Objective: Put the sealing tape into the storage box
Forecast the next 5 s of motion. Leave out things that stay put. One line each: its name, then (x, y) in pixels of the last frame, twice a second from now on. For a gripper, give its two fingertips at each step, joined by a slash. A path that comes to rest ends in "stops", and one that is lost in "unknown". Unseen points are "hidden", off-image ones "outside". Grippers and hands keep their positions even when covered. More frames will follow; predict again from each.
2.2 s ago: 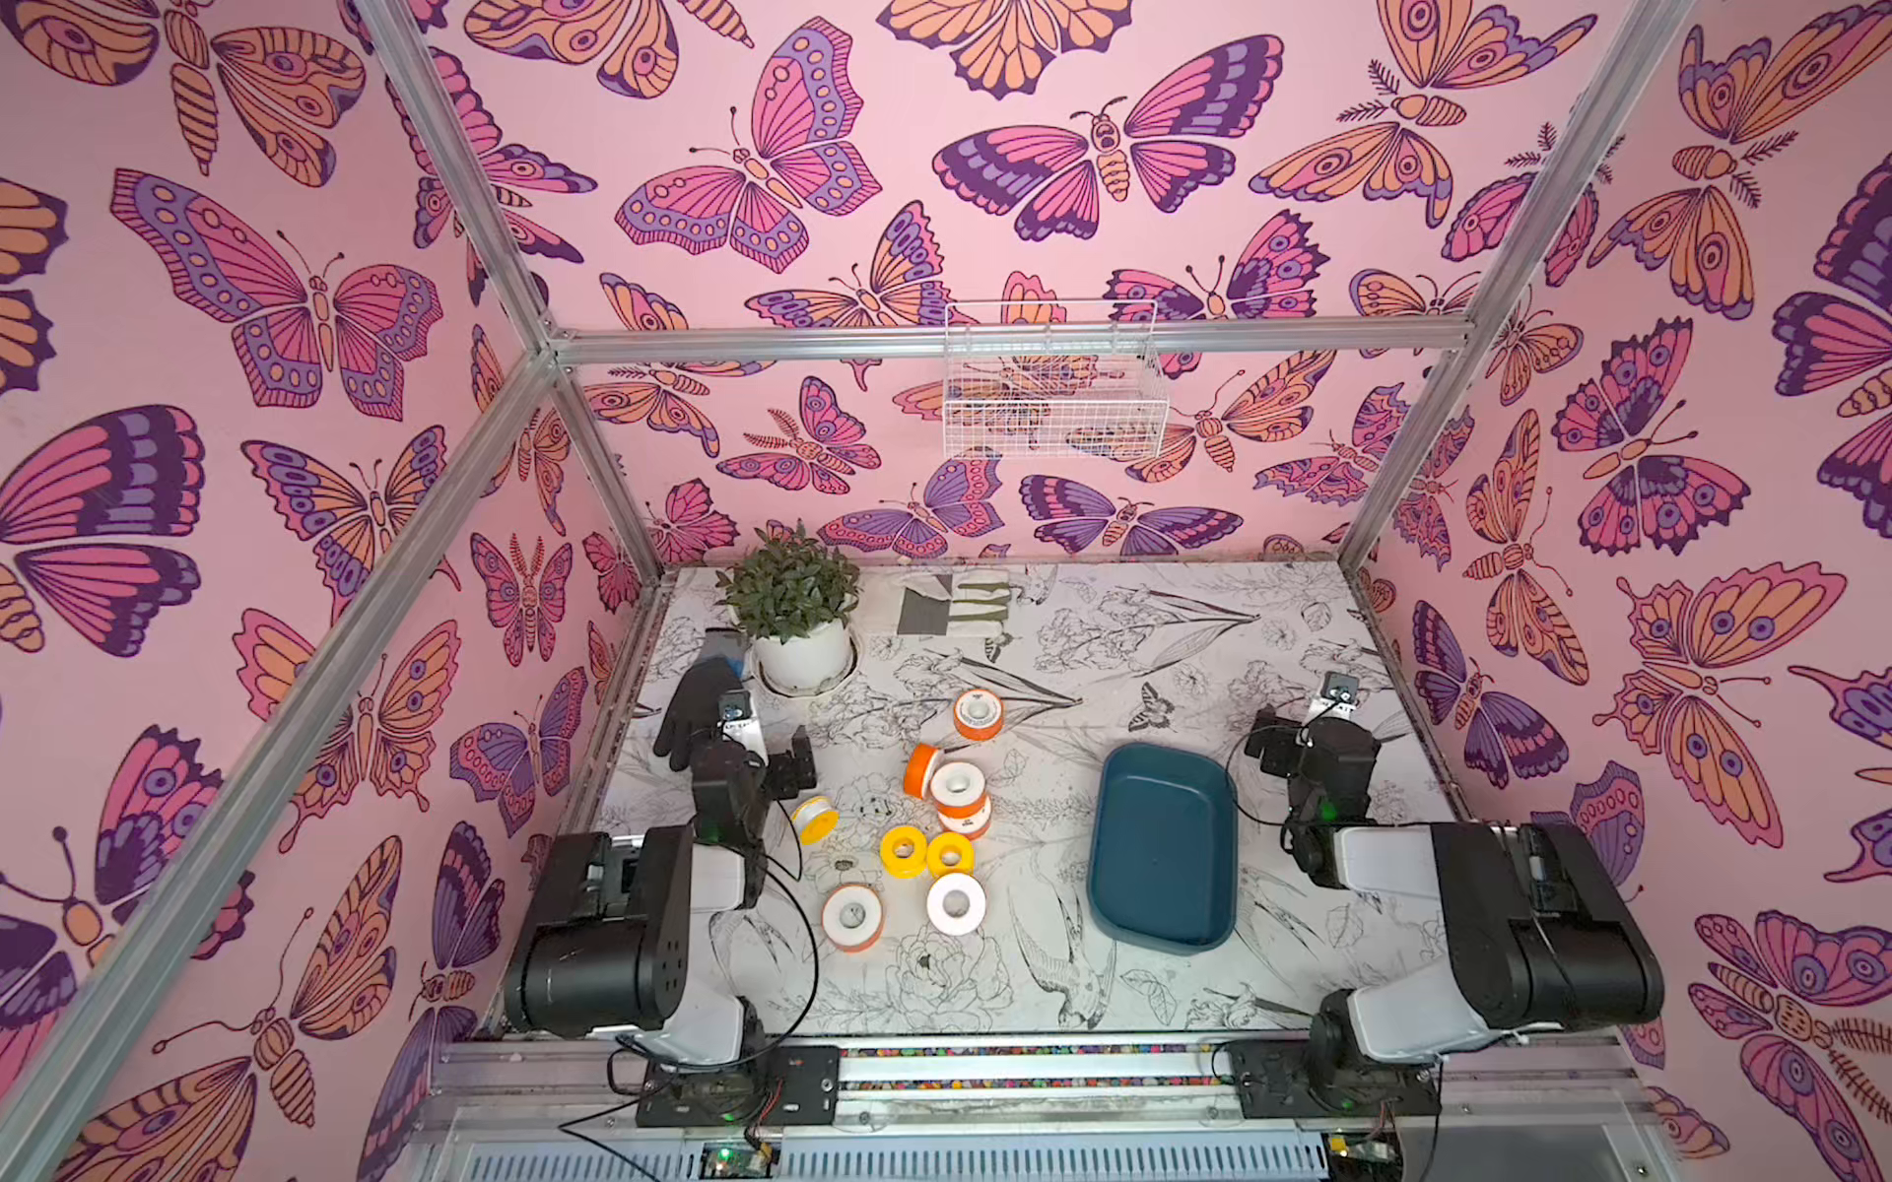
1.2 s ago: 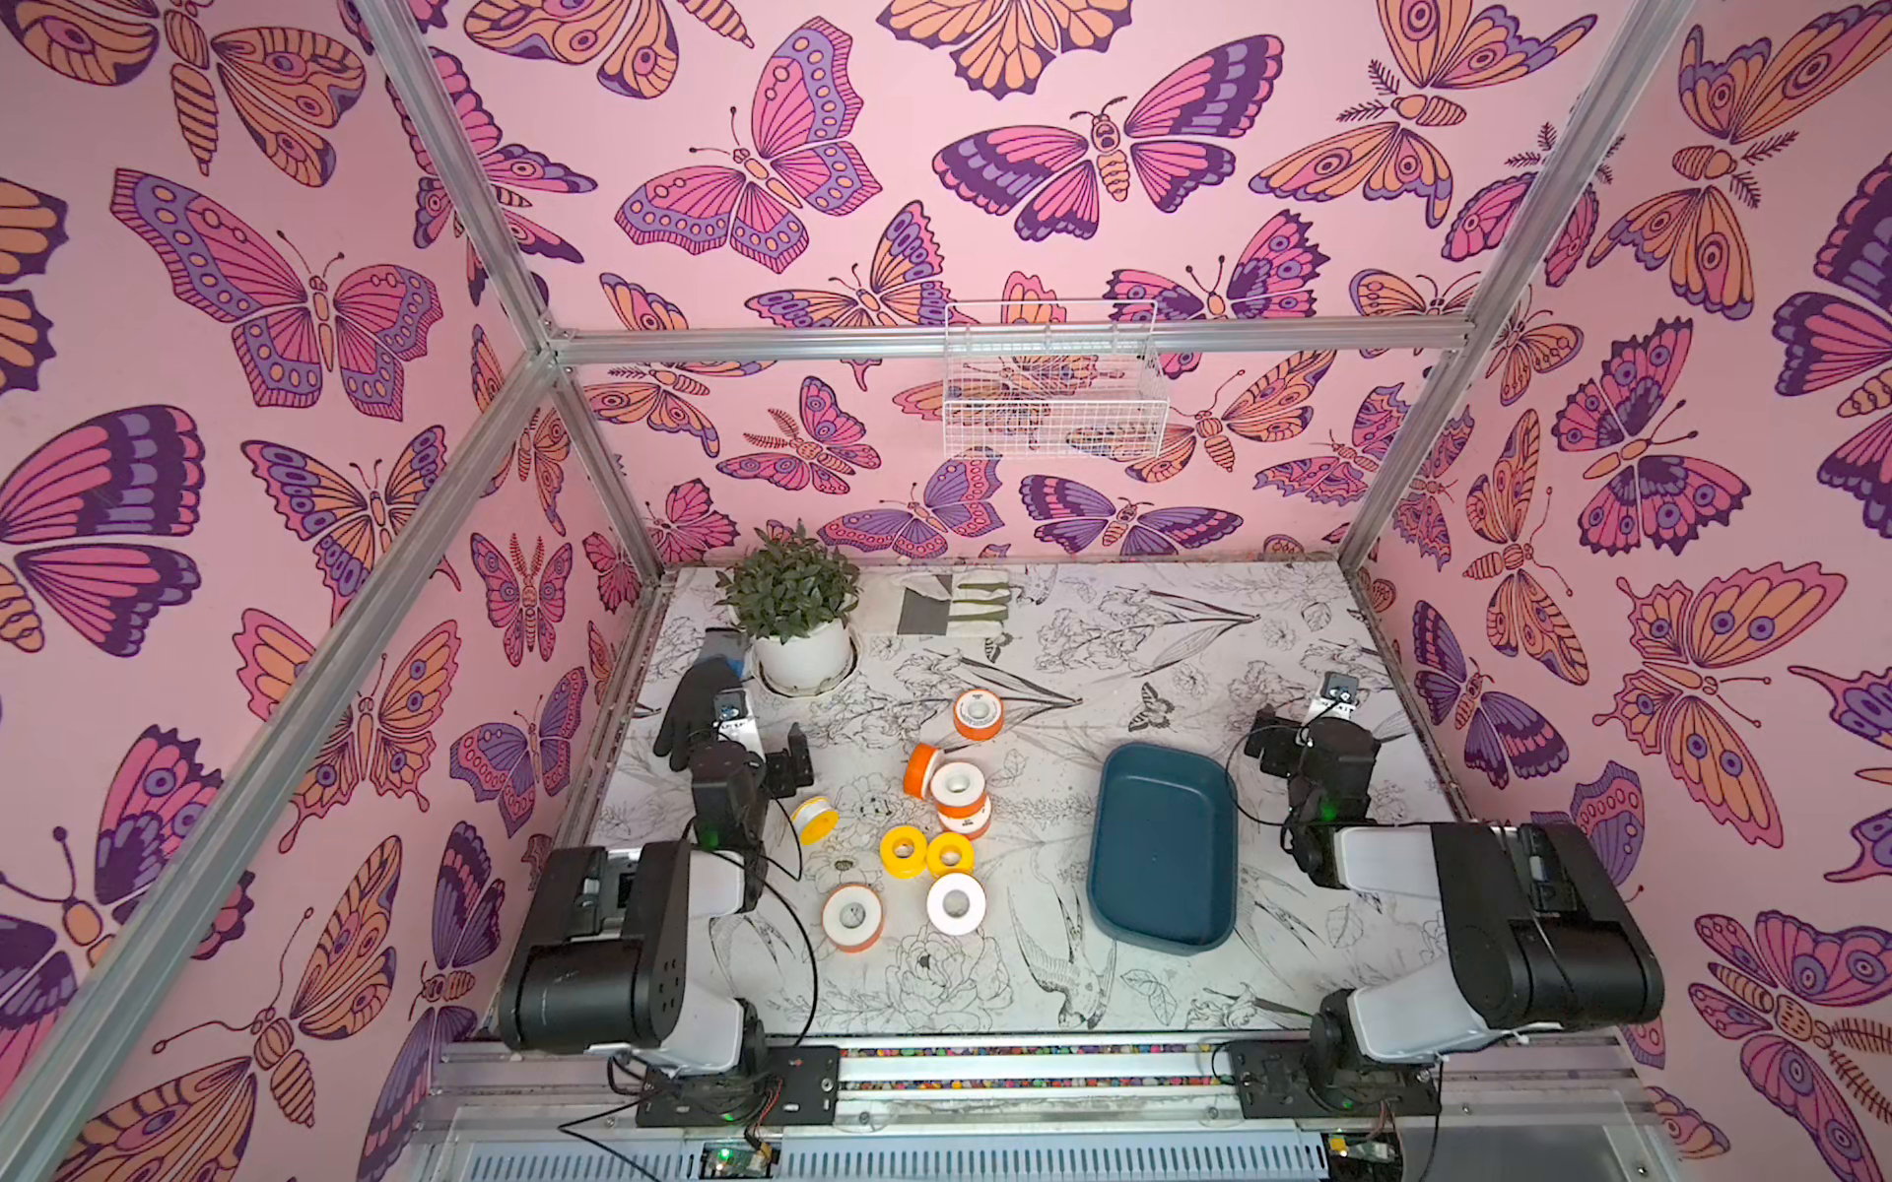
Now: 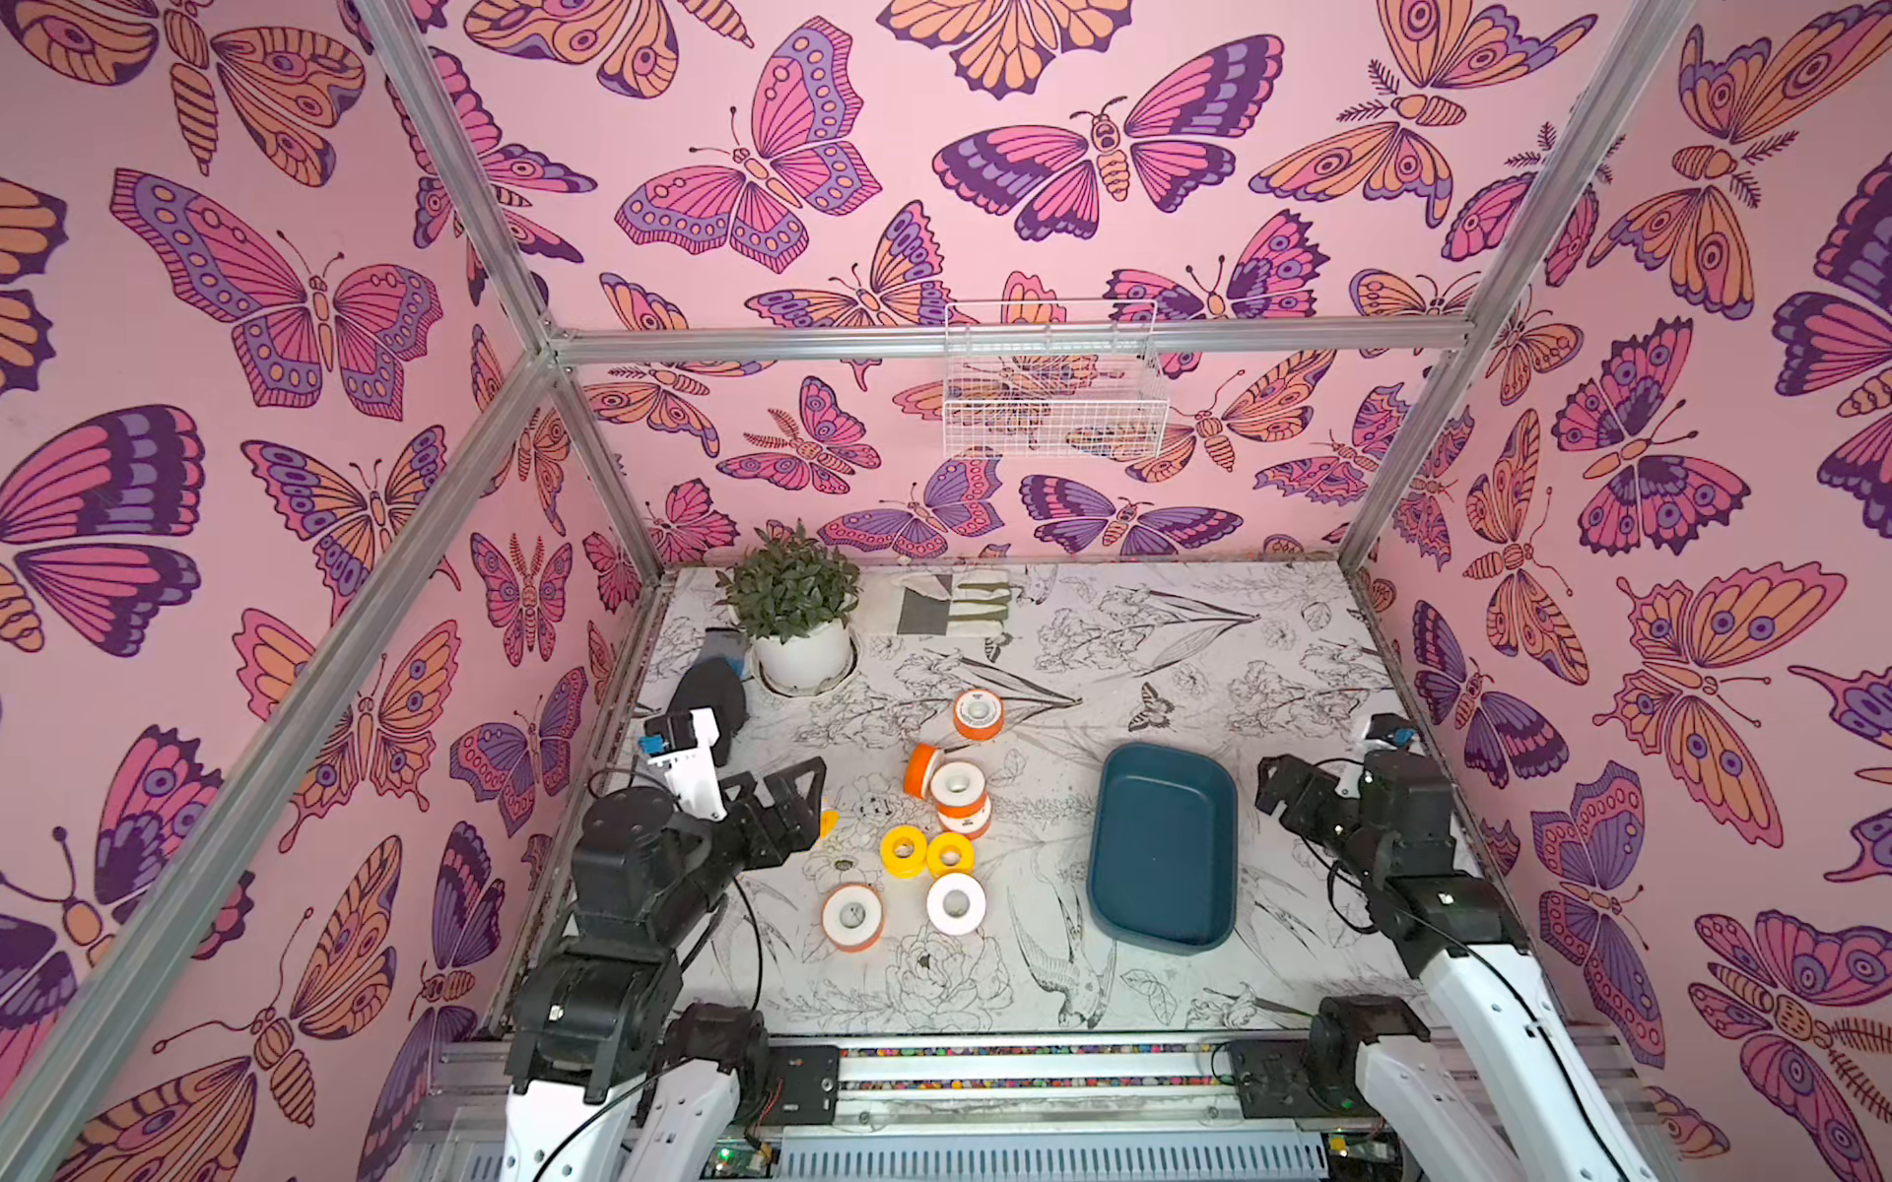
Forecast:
teal storage box: (1162, 845) (1162, 845) (1158, 840) (1127, 804) (1103, 785) stops
robot's left gripper: (755, 776)/(822, 762) (739, 800)/(804, 788) (744, 800)/(808, 790) (745, 800)/(809, 790) (746, 800)/(810, 790) (747, 799)/(811, 789) (751, 798)/(815, 787) (751, 797)/(815, 783) (812, 782)/(885, 767) (911, 701)/(982, 703) (942, 699)/(1009, 707)
robot's right gripper: (1262, 763)/(1329, 796) (1217, 819)/(1271, 843) (1224, 842)/(1230, 844) (1171, 780)/(1178, 782) (1144, 770)/(1151, 771) (1140, 764)/(1167, 767) (1171, 787)/(1211, 791) (1209, 783)/(1257, 794) (1221, 777)/(1272, 792) stops

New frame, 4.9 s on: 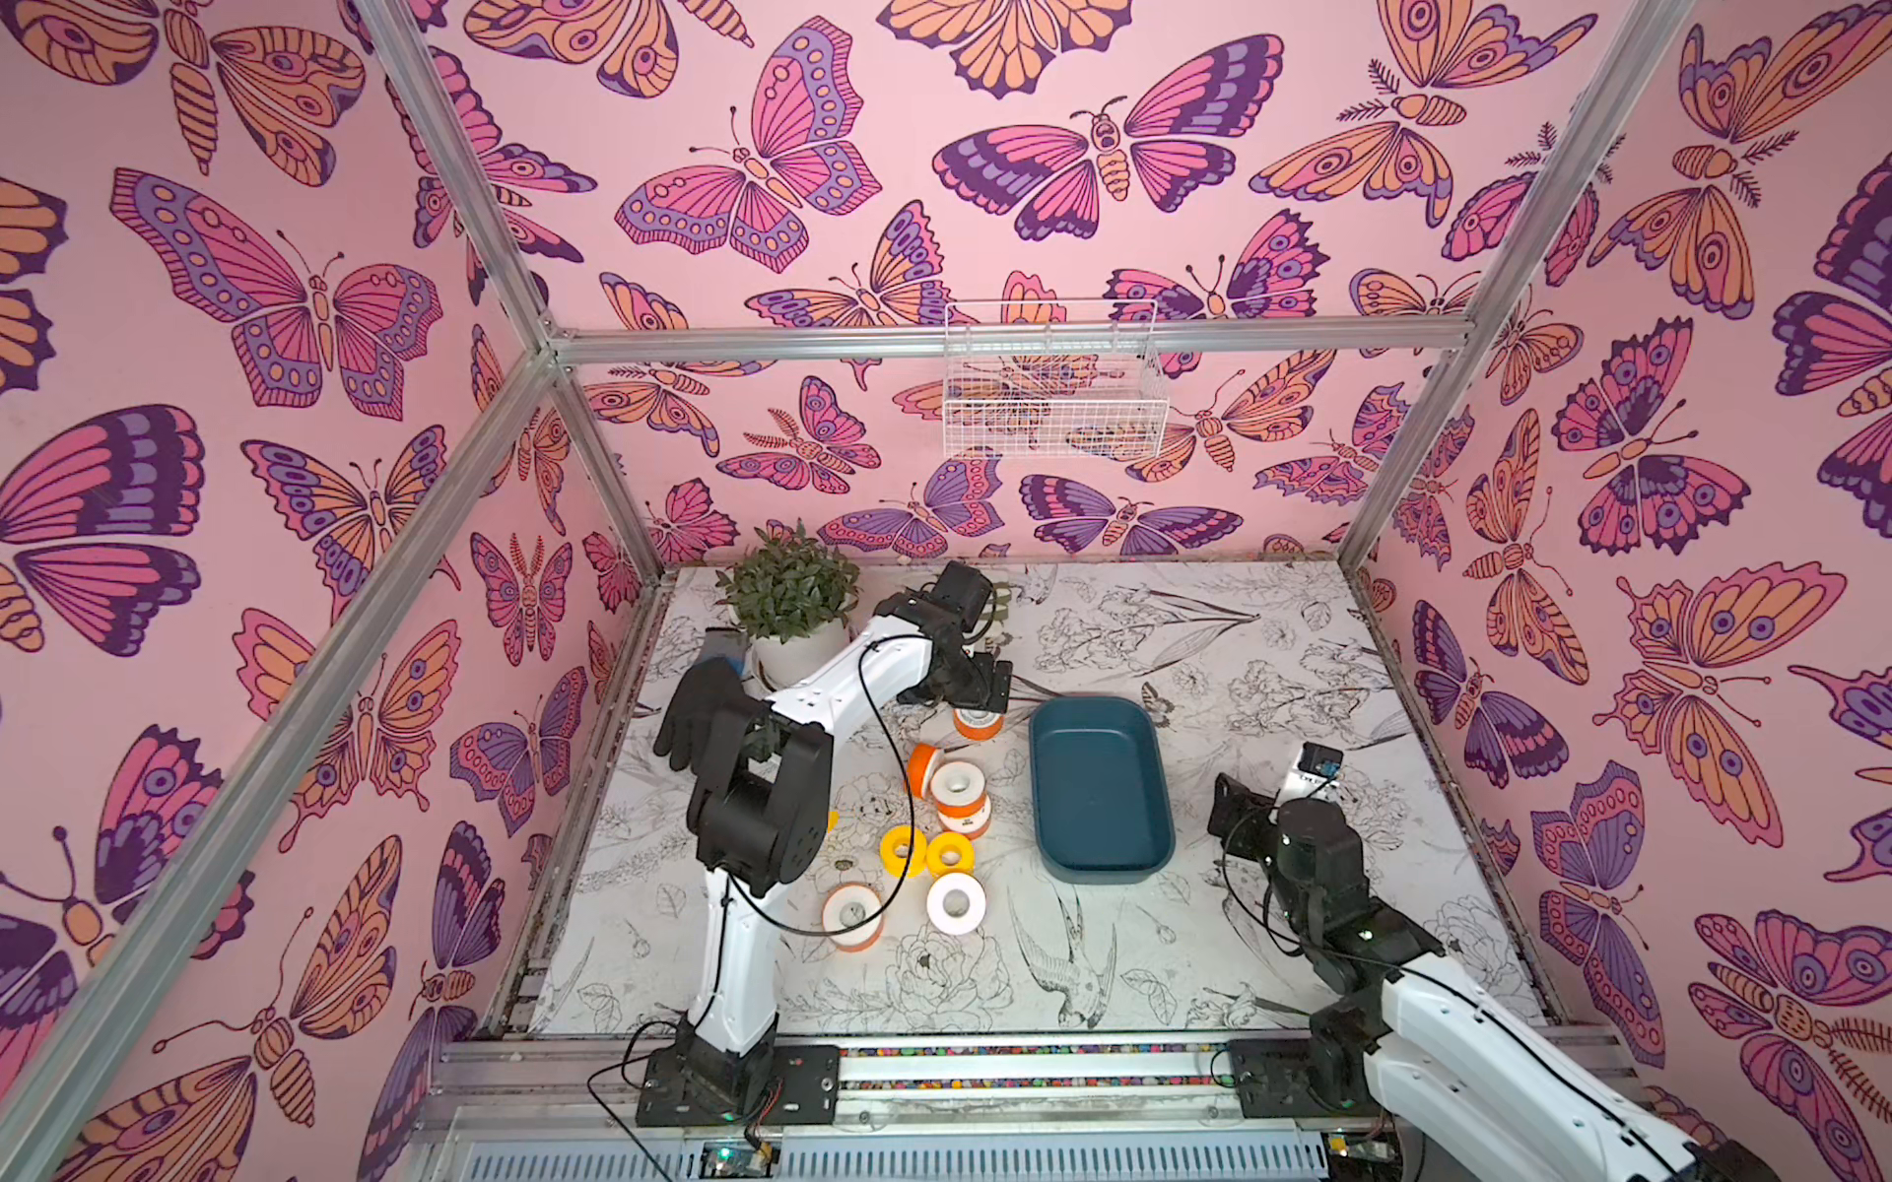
orange and white tape roll: (979, 712) (979, 712) (977, 714) (974, 705) (994, 693) (1091, 719) (1092, 760) stops
robot's left gripper: (938, 696)/(1005, 702) (952, 708)/(1016, 719) (955, 709)/(1008, 719) (961, 709)/(1007, 718) (965, 676)/(1015, 686) (1078, 700)/(1130, 723) (1080, 750)/(1126, 773) (1084, 744)/(1135, 769) (1078, 739)/(1126, 763) (1083, 744)/(1084, 745) (1078, 778)/(1079, 779)

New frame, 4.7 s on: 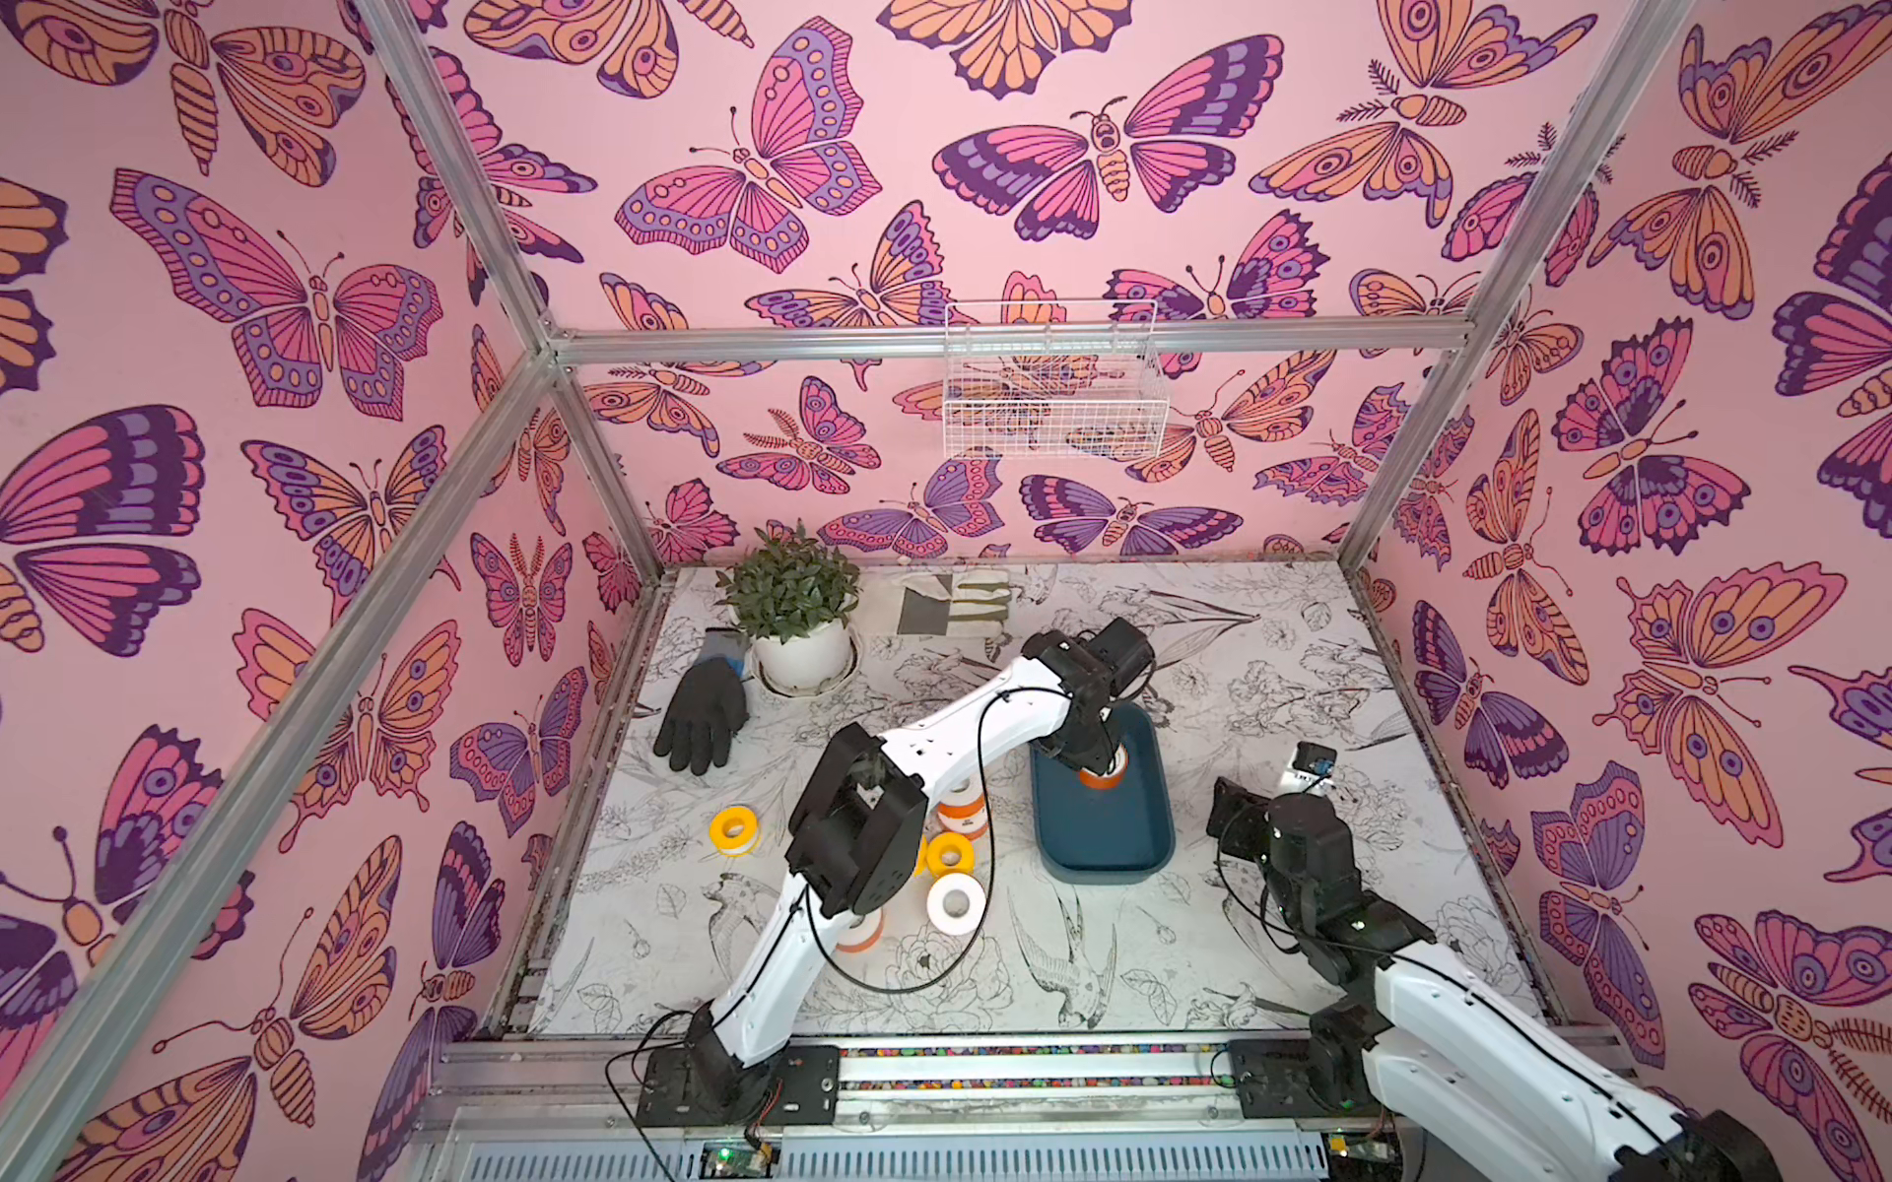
robot's left gripper: (1082, 758)/(1083, 759) (1078, 778)/(1079, 778) (1084, 770)/(1085, 771) (1082, 768)/(1090, 772) (1039, 725)/(1062, 735) (863, 793)/(909, 810) (769, 813)/(841, 826) stops
robot's right gripper: (1218, 782)/(1272, 799) (1218, 783)/(1272, 800) (1218, 783)/(1272, 800) (1218, 783)/(1272, 800) (1219, 784)/(1274, 802) (1219, 774)/(1277, 790) (1065, 720)/(1125, 703) (960, 765)/(1014, 730) (937, 799)/(989, 753) (932, 810)/(982, 762) (934, 813)/(978, 770)

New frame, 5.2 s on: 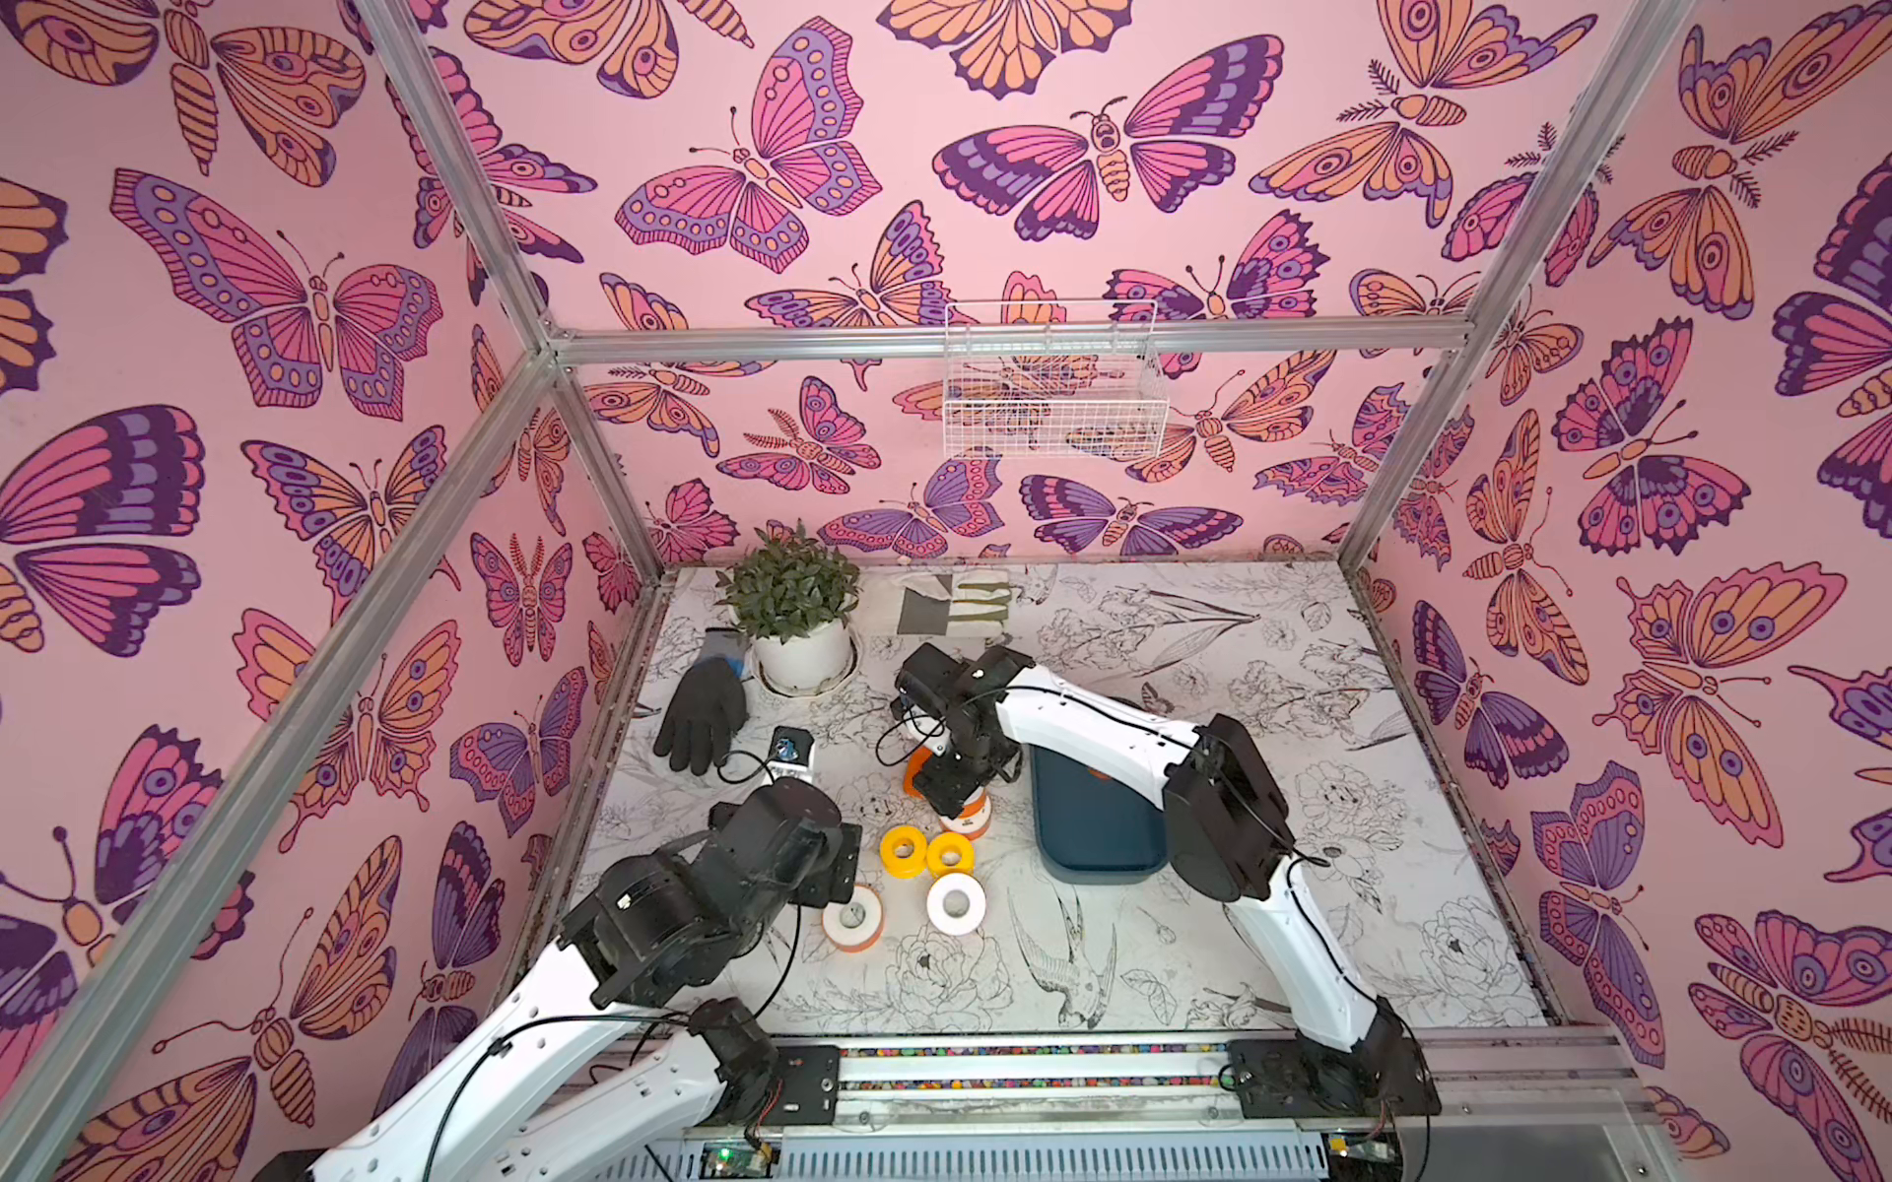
orange and white tape roll: (958, 789) (958, 789) hidden hidden hidden hidden (1075, 792) stops
robot's right gripper: (936, 812)/(976, 772) (942, 811)/(978, 775) (963, 776)/(1003, 740) (1067, 751)/(1116, 728) (1060, 791)/(1108, 772) (1052, 800)/(1099, 781) (1044, 800)/(1097, 779) (1055, 772)/(1103, 754) (1099, 809)/(1103, 807) (1091, 826)/(1095, 825) (1079, 810)/(1083, 808)

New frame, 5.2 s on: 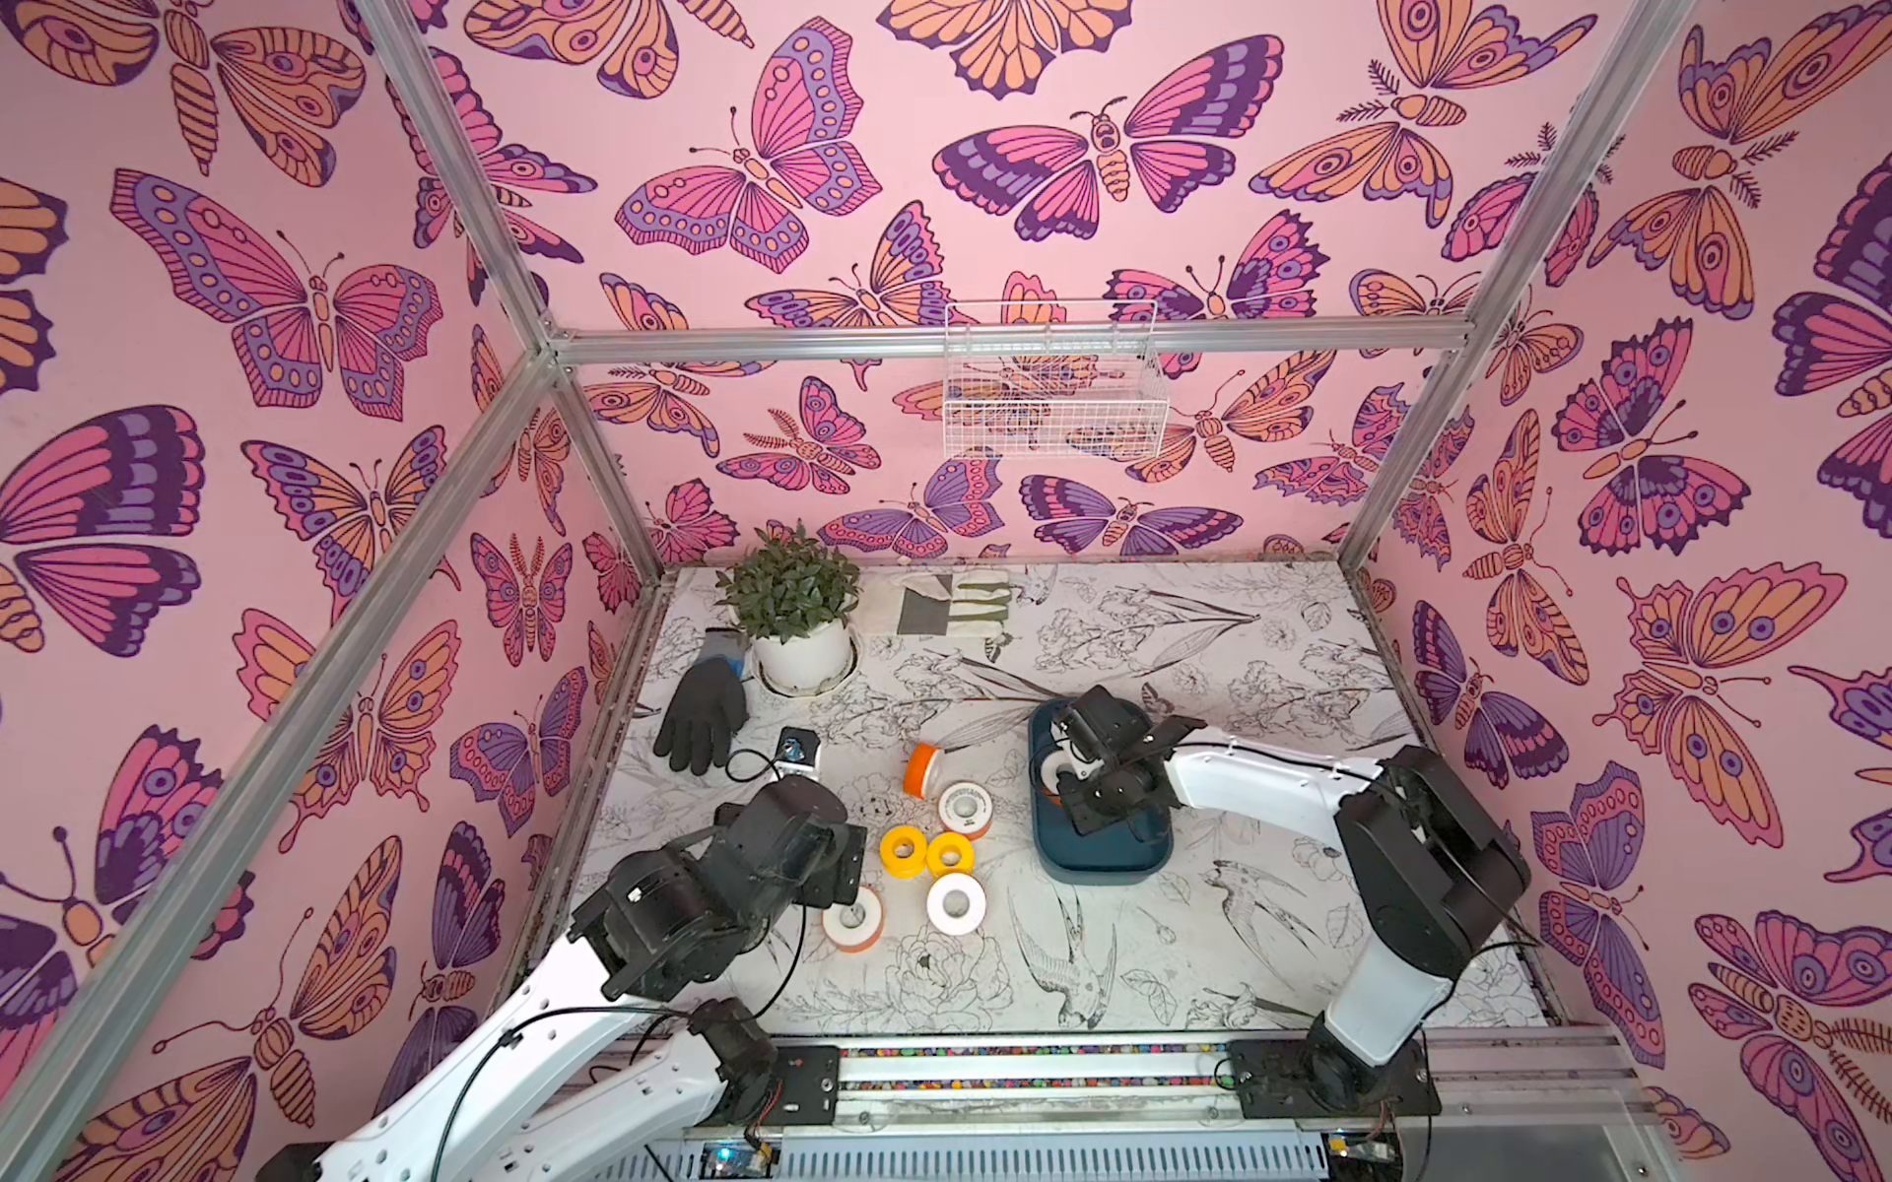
orange and white tape roll: (922, 768) (922, 768) (922, 768) (922, 768) hidden (922, 768) (922, 768) (922, 768) (989, 781) (1055, 794) (1109, 806)
robot's left gripper: (769, 820)/(853, 835) (772, 821)/(856, 836) (778, 823)/(861, 839) (798, 824)/(879, 843) (898, 773)/(971, 792) (898, 768)/(959, 780) (907, 772)/(949, 778) (920, 770)/(939, 773) (983, 752)/(1003, 755) (1087, 791)/(1105, 794) (1113, 813)/(1131, 815)
robot's right gripper: (1077, 811)/(1083, 809) (1143, 775)/(1158, 772) (1184, 785)/(1217, 787) (1197, 782)/(1247, 791) stops

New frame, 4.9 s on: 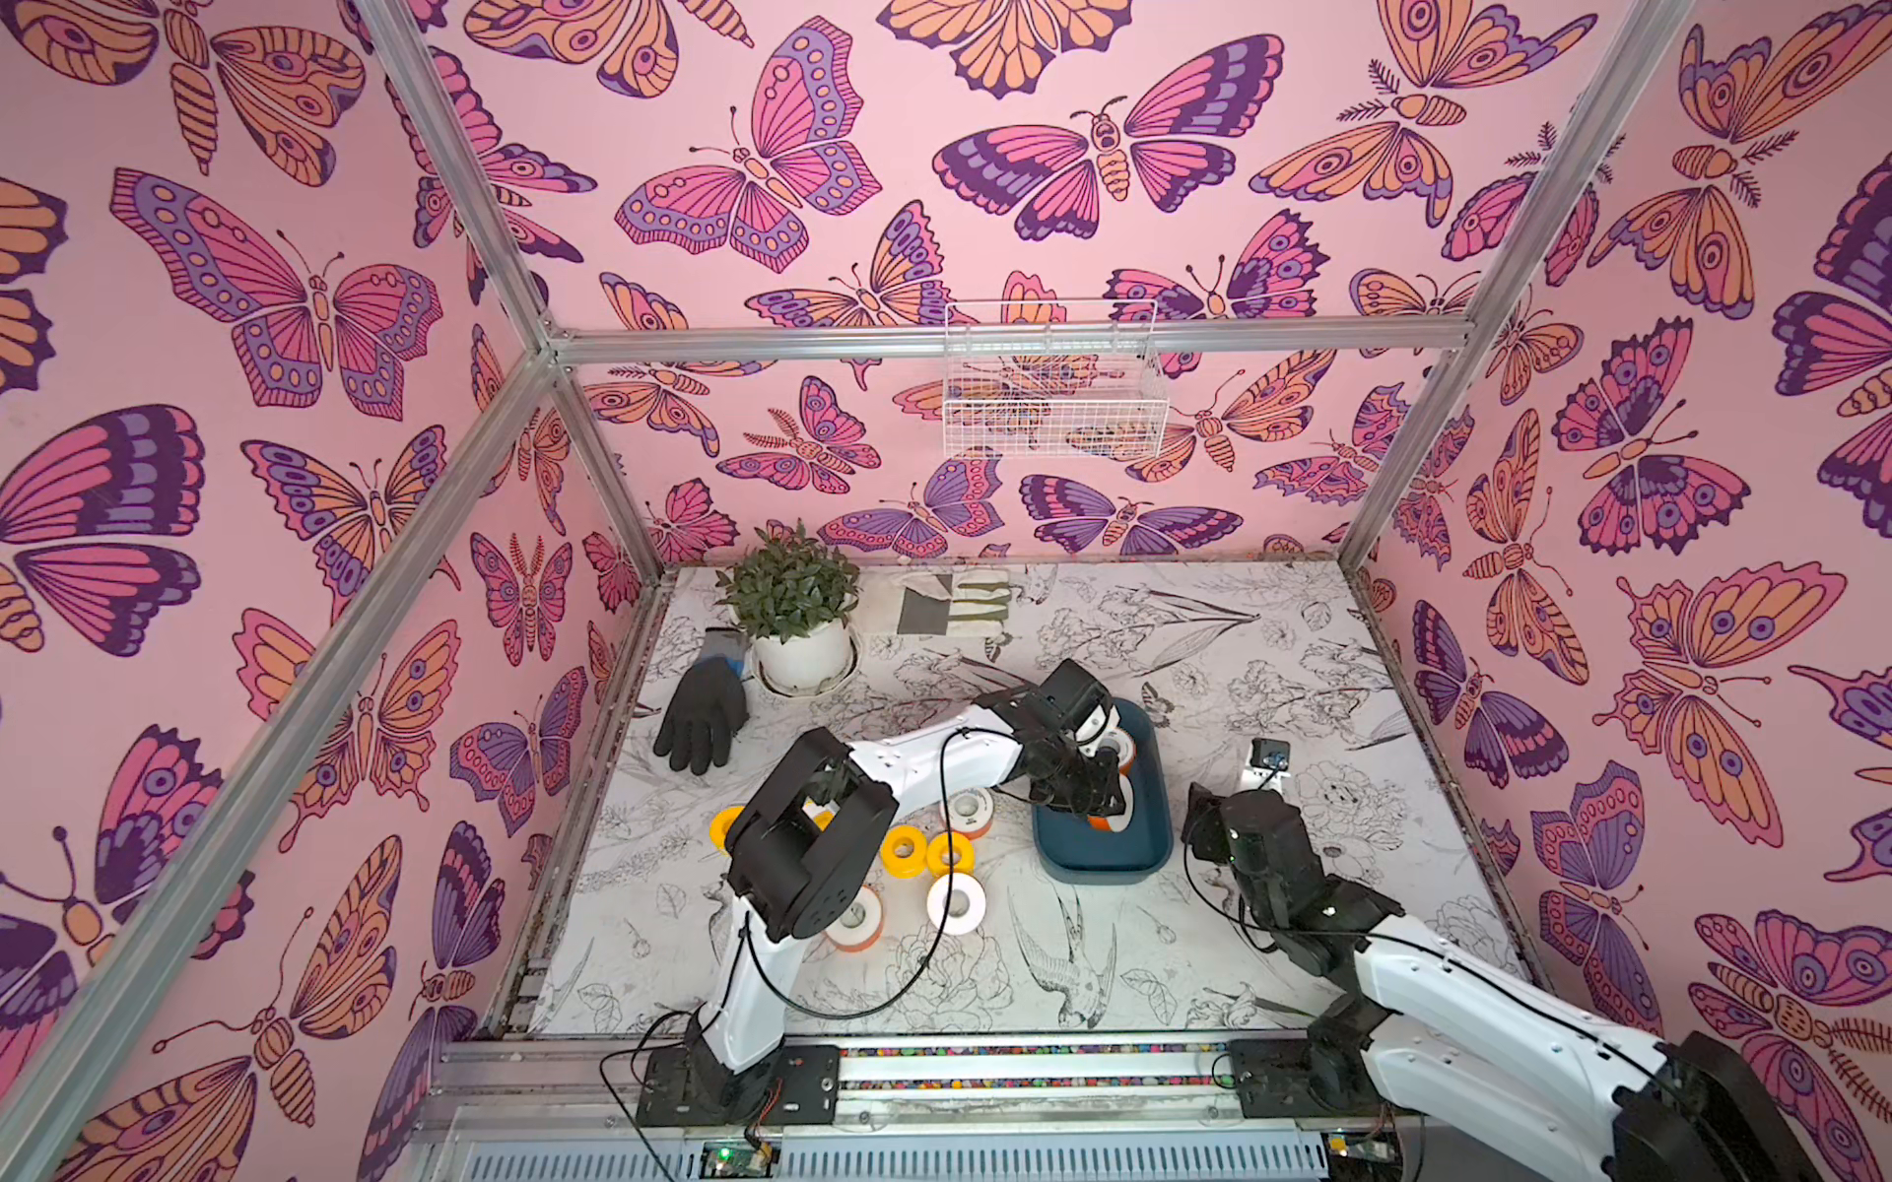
robot's left gripper: (1110, 811)/(1128, 813) (1111, 820)/(1137, 822) (1097, 817)/(1136, 822) (1088, 795)/(1124, 801) (1088, 814)/(1089, 814) (1096, 855)/(1096, 855) (1103, 859)/(1104, 859) (1102, 858)/(1103, 858) (1106, 852)/(1106, 852) (1105, 842)/(1107, 843) (1089, 801)/(1102, 808)

